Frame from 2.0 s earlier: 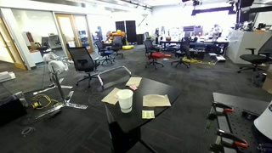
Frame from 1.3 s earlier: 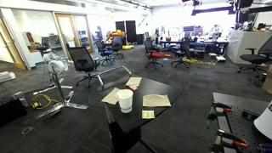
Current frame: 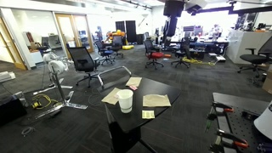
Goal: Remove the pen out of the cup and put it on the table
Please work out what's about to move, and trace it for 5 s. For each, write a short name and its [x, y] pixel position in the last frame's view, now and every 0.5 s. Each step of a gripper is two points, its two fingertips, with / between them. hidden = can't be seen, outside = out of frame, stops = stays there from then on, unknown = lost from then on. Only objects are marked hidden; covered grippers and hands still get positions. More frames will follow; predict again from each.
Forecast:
gripper: [163, 43]/[166, 46] [150, 55]/[155, 59] [145, 61]/[152, 66] [145, 61]/[151, 65] [141, 61]/[147, 67] [135, 69]/[143, 75] [131, 76]/[136, 81] [128, 81]/[131, 85] [125, 85]/[127, 87] [122, 88]/[124, 90] [121, 91]/[123, 93]

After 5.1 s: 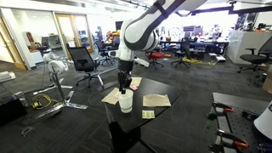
white marker pen with dark cap: hidden hidden hidden hidden hidden hidden [121, 78] [126, 62] [139, 65] [143, 72] [142, 74]
gripper: [121, 91]/[123, 93] [121, 93]/[124, 95] [122, 95]/[124, 97] [120, 96]/[122, 99] [121, 97]/[121, 98] [118, 90]/[119, 91] [118, 75]/[119, 76] [123, 58]/[124, 59] [136, 62]/[136, 63] [140, 71]/[141, 71] [140, 72]/[141, 72]

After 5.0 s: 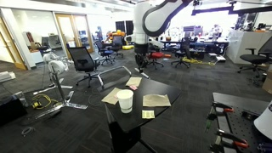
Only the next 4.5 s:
white marker pen with dark cap: [142, 74] [141, 77] [140, 80] [140, 83] [142, 85] [143, 86] [141, 88] [138, 94] stops
gripper: [140, 72]/[141, 72] [139, 74]/[140, 74] [138, 78]/[139, 79] [140, 84]/[141, 84] [143, 87]/[144, 87] [142, 87]/[143, 87] [139, 86]/[140, 86] [134, 84]/[141, 86] [128, 72]/[138, 76] [125, 55]/[135, 60]

